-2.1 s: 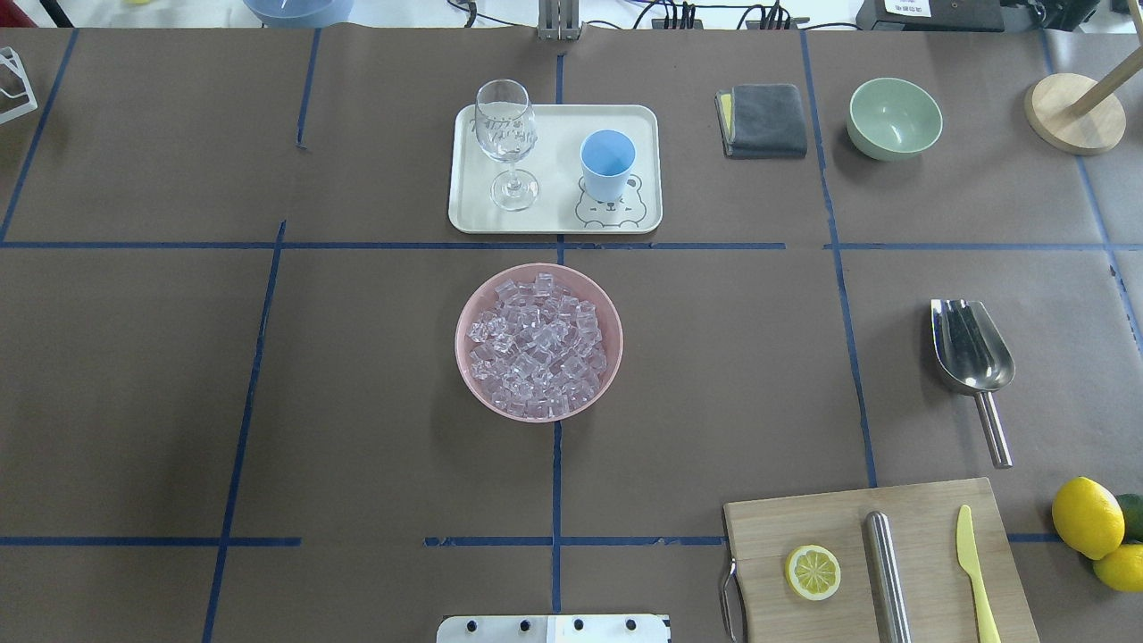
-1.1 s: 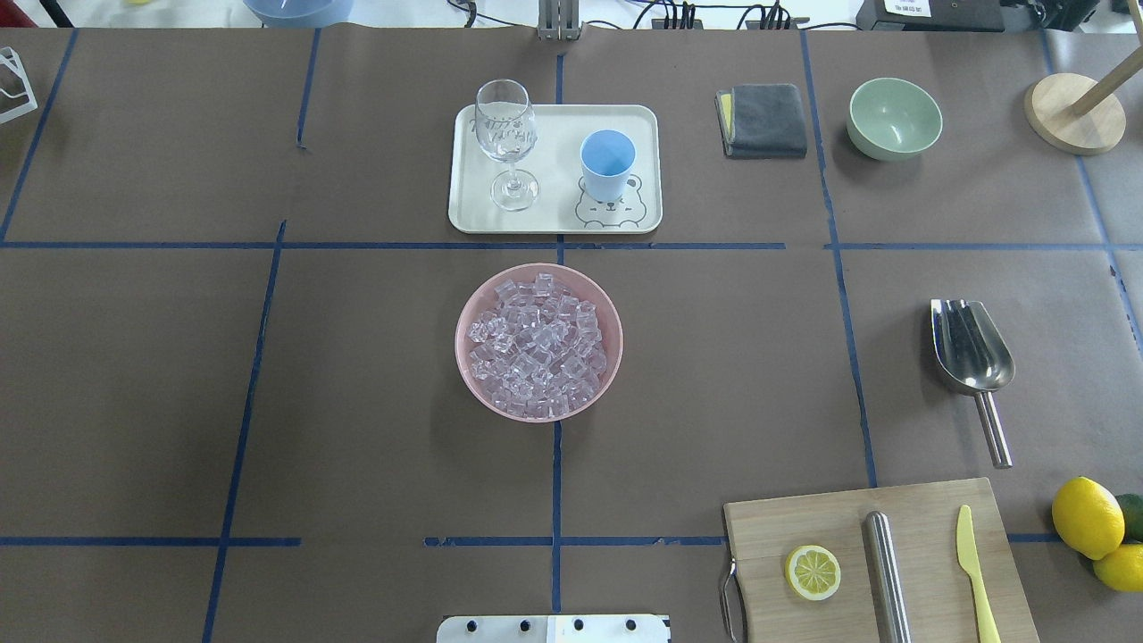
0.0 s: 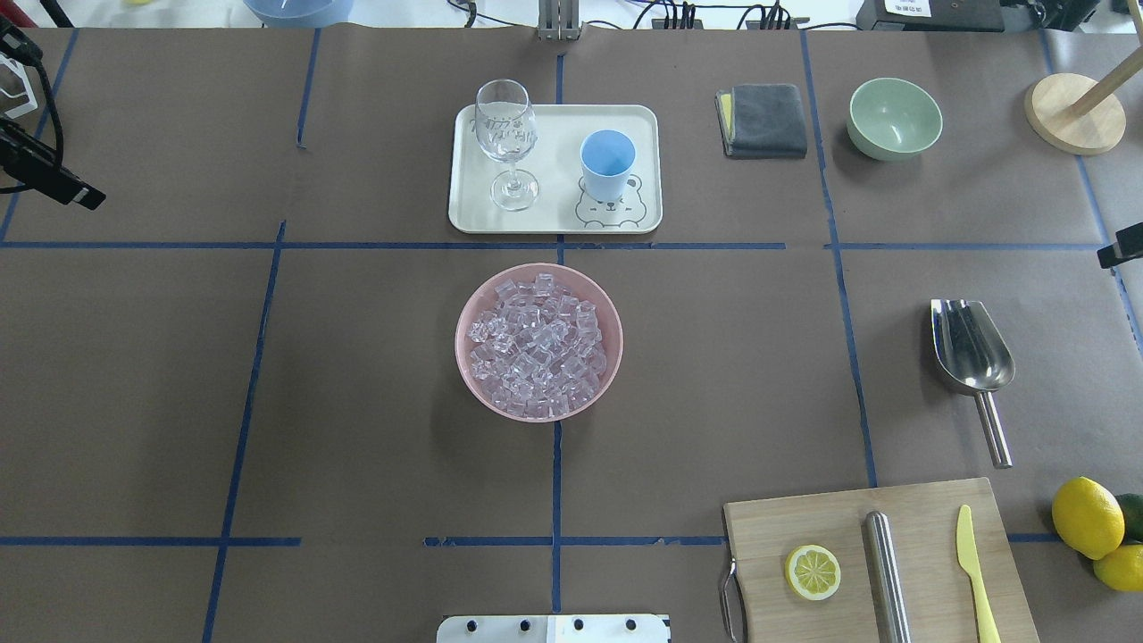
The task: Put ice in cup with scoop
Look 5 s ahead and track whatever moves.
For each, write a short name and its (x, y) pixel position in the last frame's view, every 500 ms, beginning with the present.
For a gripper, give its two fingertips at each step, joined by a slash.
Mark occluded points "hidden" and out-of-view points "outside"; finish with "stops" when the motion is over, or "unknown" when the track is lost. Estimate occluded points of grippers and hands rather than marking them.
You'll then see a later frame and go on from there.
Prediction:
metal scoop: (973, 366) (973, 366) (973, 366) (973, 366) (973, 366) (973, 366) (973, 366) (971, 363) (958, 340) (945, 316) (898, 285)
robot's left gripper: (60, 163)/(101, 203) (89, 178)/(127, 220) (100, 183)/(137, 226) (104, 184)/(141, 227) (118, 190)/(156, 231) (124, 192)/(162, 233) (124, 193)/(162, 234) (126, 192)/(164, 232) (128, 189)/(166, 230) (130, 185)/(169, 227) (135, 181)/(173, 223)
robot's right gripper: (1104, 261)/outside (1065, 312)/(1131, 307) (1011, 365)/(1080, 364) (964, 407)/(1031, 406) (959, 422)/(1022, 422) (951, 435)/(997, 435) (955, 436)/(991, 436) (964, 435)/(986, 435) (962, 429)/(977, 429) (935, 387)/(951, 386) (894, 359)/(910, 356)

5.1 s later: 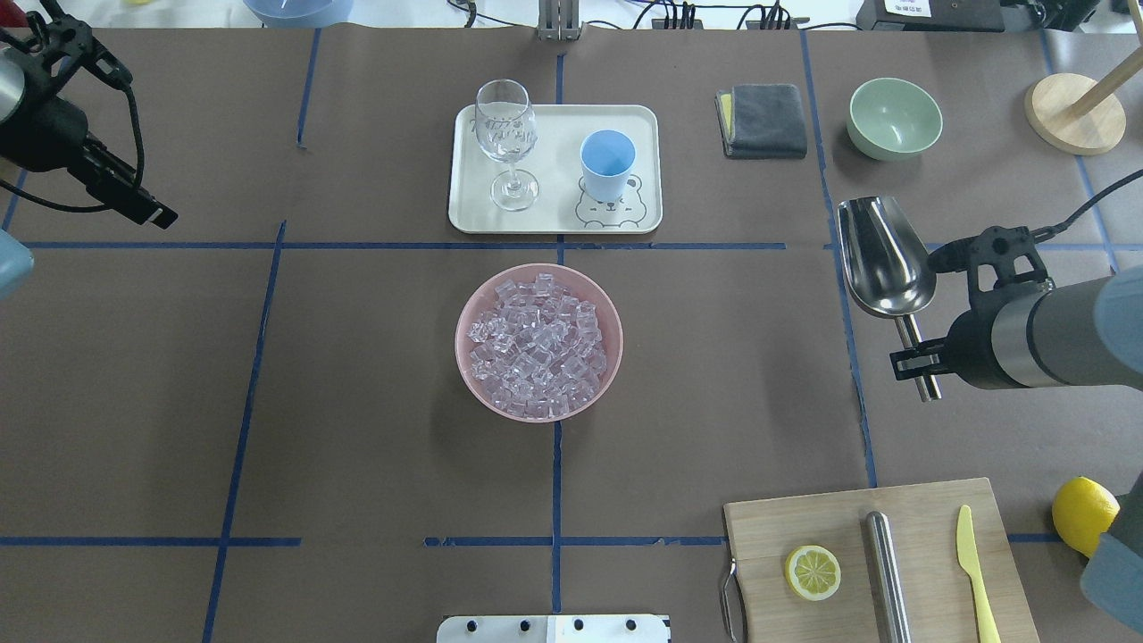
metal scoop: (889, 280) (830, 270) (816, 261) (813, 256) (804, 253) (789, 252) (770, 253) (752, 255) (737, 267) (723, 279) (691, 296)
robot's left gripper: (137, 180)/(174, 222) (191, 184)/(222, 235) (290, 225)/(306, 284) (352, 267)/(356, 331) (402, 308)/(403, 371) (422, 327)/(425, 389) (434, 327)/(440, 389) (441, 337)/(445, 399) (455, 346)/(453, 408) (458, 338)/(458, 398) (460, 336)/(461, 397)
robot's right gripper: (892, 360)/(909, 356) (868, 341)/(883, 331) (886, 310)/(895, 294) (888, 299)/(895, 281) (878, 294)/(884, 276) (873, 291)/(880, 273) (855, 277)/(859, 259) (835, 276)/(838, 257) (823, 282)/(826, 263) (806, 296)/(809, 277) (776, 305)/(778, 285)

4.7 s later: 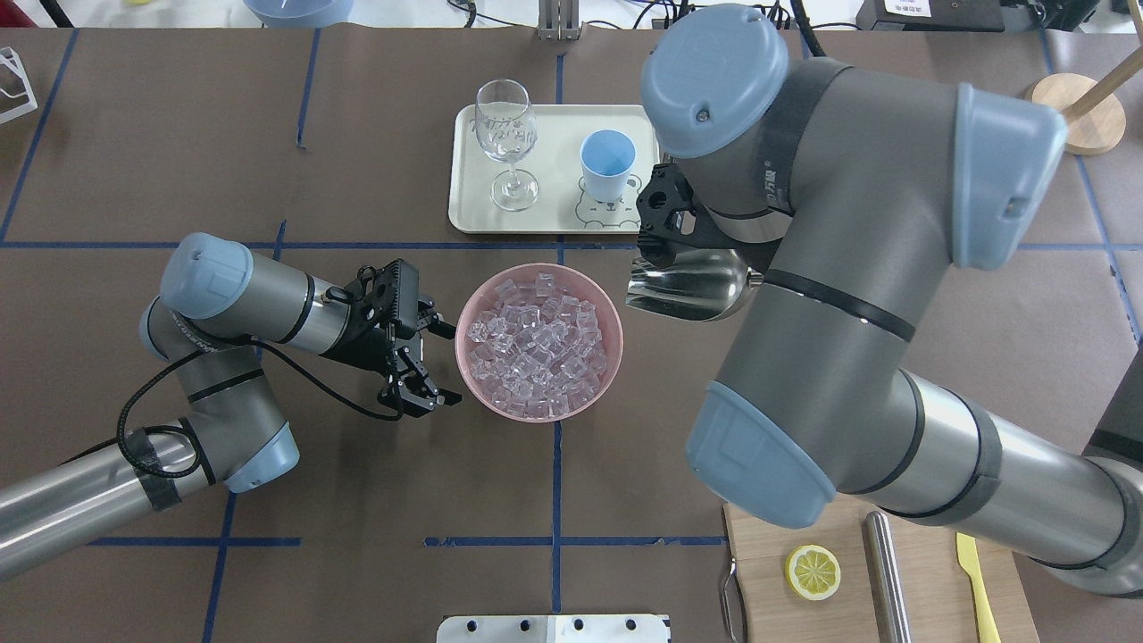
metal scoop: (718, 282) (679, 302) (651, 317) (643, 321) (633, 326) (619, 331) (607, 336) (601, 338) (594, 340) stops
robot's right gripper: (796, 300)/(799, 280) (766, 309)/(768, 290) (722, 321)/(723, 302) (731, 321)/(732, 301) (717, 331)/(718, 312) (706, 342)/(706, 323) (688, 346)/(689, 327) (676, 345)/(676, 327) (689, 349)/(689, 332) (683, 347)/(683, 330) (671, 347)/(672, 330)

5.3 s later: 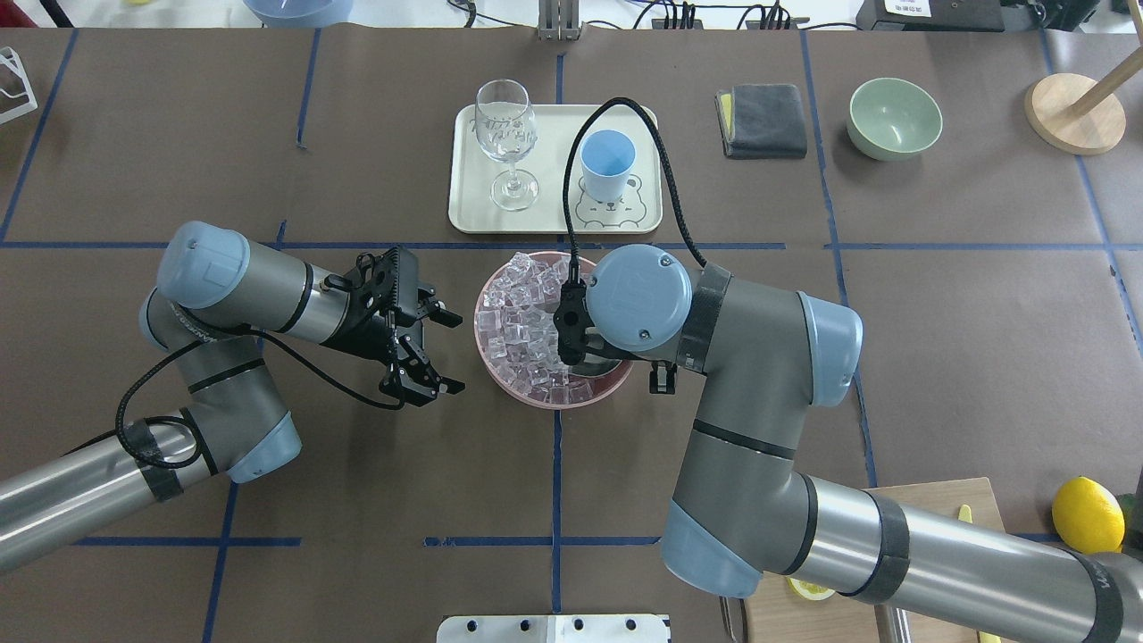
metal scoop: (593, 338) (588, 333) (592, 322) (596, 312) (607, 290) (628, 253) (677, 188) (682, 177) (685, 167) (688, 158) (675, 163)
robot's left gripper: (461, 326)/(461, 387) (462, 326)/(462, 387) (462, 326)/(463, 387) (460, 325)/(461, 386) (446, 315)/(448, 376) (390, 276)/(396, 336) (295, 214)/(312, 270) (164, 157)/(196, 209) (83, 116)/(128, 165) (17, 100)/(72, 144) (10, 98)/(66, 142)
robot's right gripper: (669, 350)/(670, 334) (667, 344)/(667, 328) (668, 338)/(669, 322) (668, 336)/(670, 319) (688, 324)/(690, 307) (711, 285)/(714, 268) (740, 251)/(747, 237) (742, 220)/(755, 210) (734, 206)/(747, 197) (722, 229)/(735, 221) (710, 242)/(725, 236)

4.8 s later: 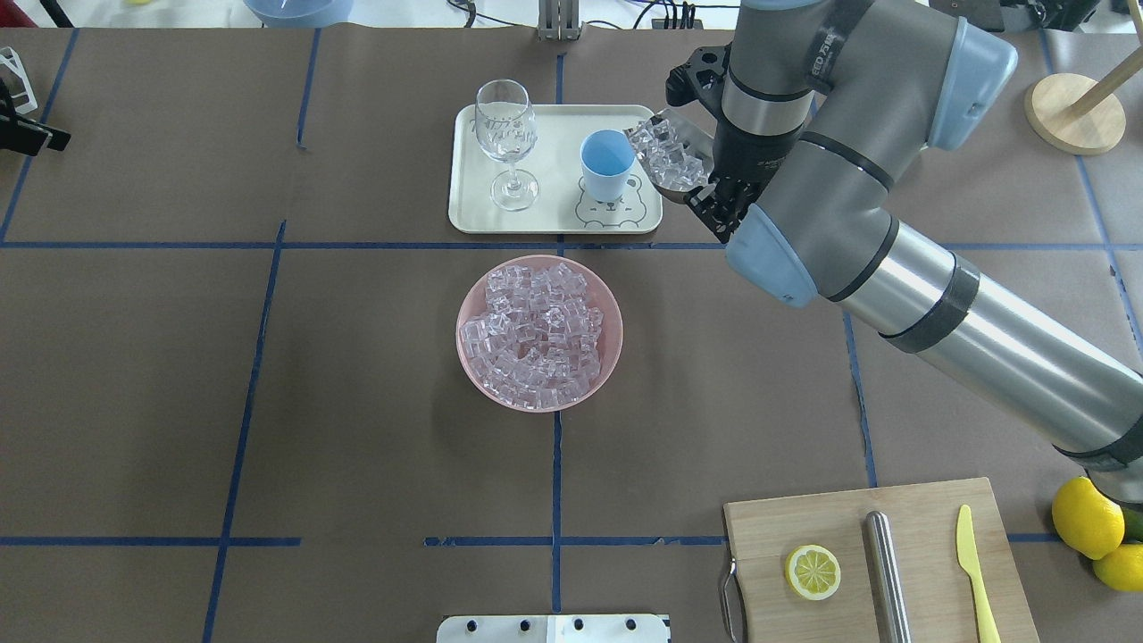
metal scoop: (684, 163) (661, 164) (651, 165) hidden hidden hidden hidden hidden hidden hidden (666, 164)
robot's right gripper: (718, 242)/(732, 235) (697, 239)/(712, 232) (690, 239)/(705, 232) (682, 236)/(697, 230) (672, 238)/(687, 232) (671, 244)/(687, 238) (674, 250)/(690, 244) (671, 249)/(688, 243) (666, 244)/(684, 238) (664, 244)/(681, 238) (669, 234)/(686, 228)

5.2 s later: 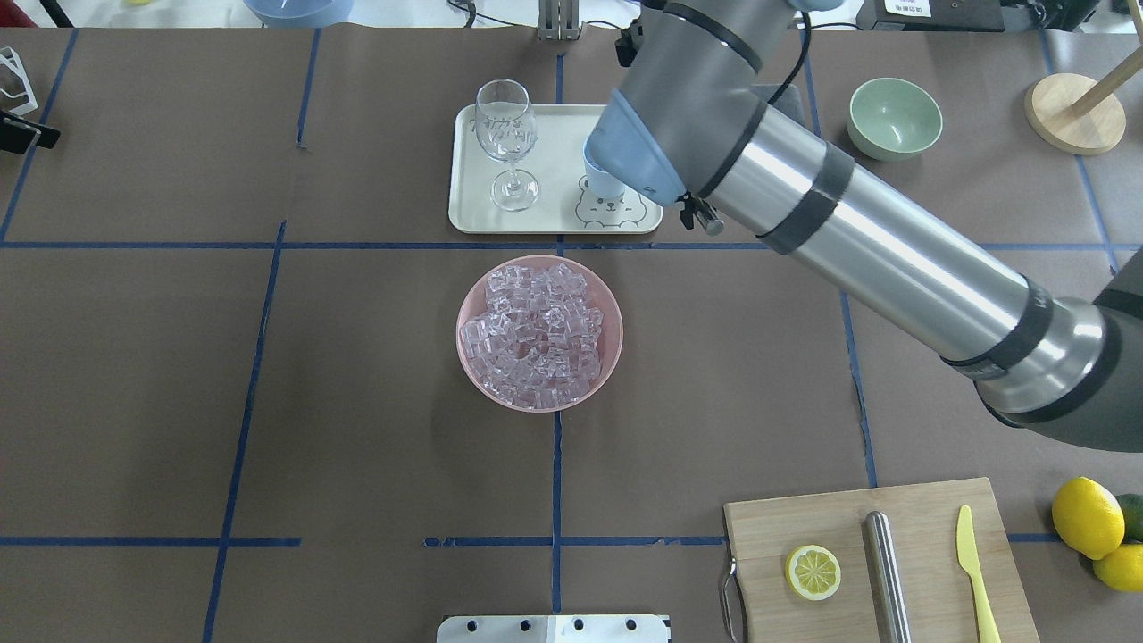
metal scoop: (666, 164) (796, 171) (883, 172) (941, 212) (997, 288) (998, 321) (985, 336) (971, 347) stops
robot's left gripper: outside/(56, 141) outside/(17, 162) outside outside outside outside outside outside outside outside outside
robot's right gripper: (700, 229)/(717, 224) (824, 251)/(843, 246) (928, 250)/(947, 246) (992, 305)/(1011, 302) (1015, 365)/(1033, 363) (1002, 397)/(1019, 396) (988, 410)/(1005, 409) (968, 410)/(1019, 406) (957, 343)/(1028, 339) (992, 238)/(1062, 233) (1109, 210)/outside

